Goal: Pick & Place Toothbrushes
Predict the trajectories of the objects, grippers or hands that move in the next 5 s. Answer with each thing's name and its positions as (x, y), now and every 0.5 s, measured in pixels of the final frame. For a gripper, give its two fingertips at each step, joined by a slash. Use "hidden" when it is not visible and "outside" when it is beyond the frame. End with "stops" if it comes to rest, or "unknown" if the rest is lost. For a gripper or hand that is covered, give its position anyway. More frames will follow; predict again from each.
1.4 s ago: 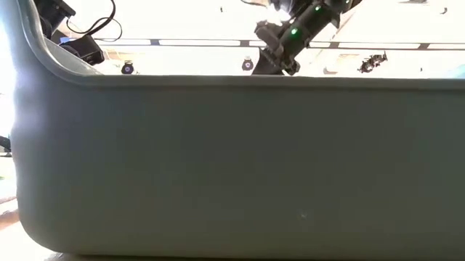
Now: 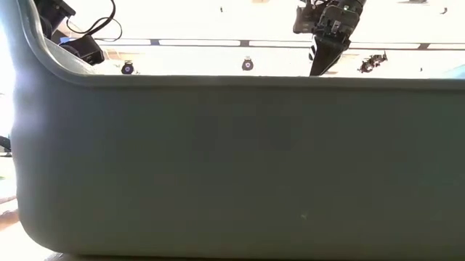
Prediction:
left gripper: (309, 78)/(312, 80) (325, 93)/(334, 95) (341, 107)/(355, 110) (355, 124)/(372, 127) (367, 145)/(384, 147) (376, 164)/(393, 167) (382, 183)/(397, 186) (380, 186)/(389, 188) (382, 187)/(386, 188) (375, 179)/(379, 181) (355, 151)/(359, 153)

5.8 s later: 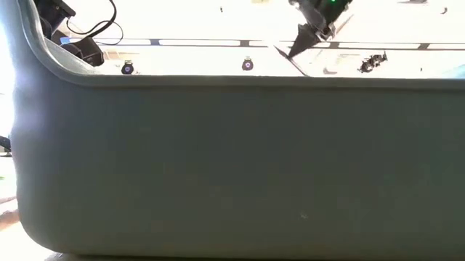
dark red toothbrush: (289, 59) (277, 31) (273, 26) (270, 3) hidden hidden hidden hidden hidden (297, 53) (285, 62)
left gripper: (288, 57)/(290, 58) (271, 22)/(274, 25) (266, 8)/(269, 11) outside outside outside outside outside outside outside outside
right gripper: outside outside outside outside outside outside outside outside outside (285, 47)/(282, 54) (286, 68)/(284, 74)

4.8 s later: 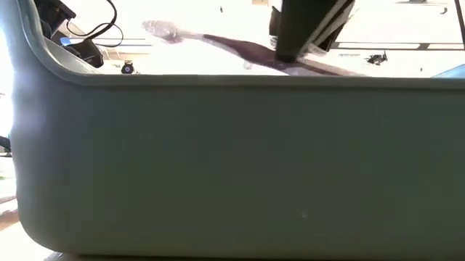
right gripper: (286, 60)/(283, 66) (288, 80)/(285, 85) (289, 96)/(288, 100) outside outside outside outside outside outside (397, 15)/(367, 0) (410, 50)/(370, 19)

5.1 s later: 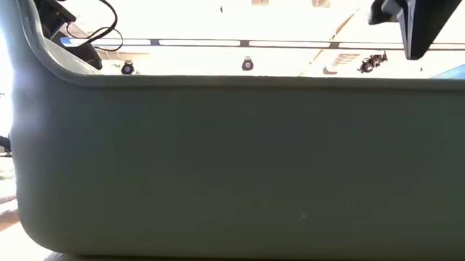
right gripper: (413, 59)/(371, 23) (391, 92)/(359, 68) (370, 126)/(346, 114) (354, 149)/(335, 143) (350, 151)/(332, 145) (351, 162)/(333, 155) (355, 183)/(338, 176) (351, 190)/(343, 186) (347, 173)/(342, 170) (344, 151)/(340, 149) (340, 129)/(337, 127)

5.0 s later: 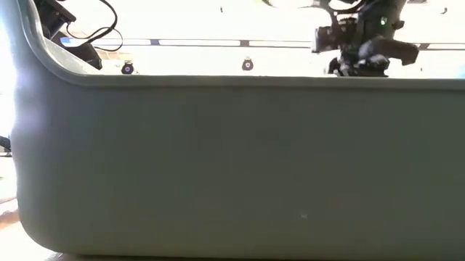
blue toothbrush: hidden (306, 57) (286, 35) (265, 13) (260, 13) (255, 13) (251, 13) hidden hidden hidden hidden
left gripper: outside outside outside outside outside outside outside outside (214, 67)/(217, 70) (215, 79)/(218, 81) (217, 93)/(220, 95)
right gripper: (340, 129)/(337, 127) (292, 52)/(289, 51) outside outside outside outside outside outside outside outside outside

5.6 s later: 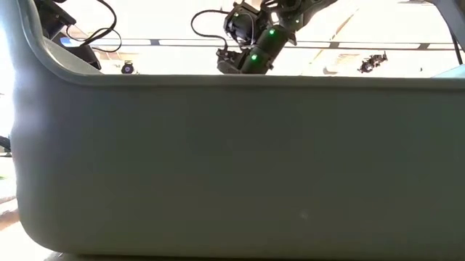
left gripper: (219, 109)/(222, 112) (219, 110)/(223, 113) (218, 109)/(224, 113) (217, 102)/(224, 106) (217, 75)/(224, 80) (214, 51)/(220, 58) (215, 43)/(221, 52) (221, 44)/(227, 54) (227, 45)/(233, 56) (262, 34)/(266, 46) (302, 30)/(305, 41)

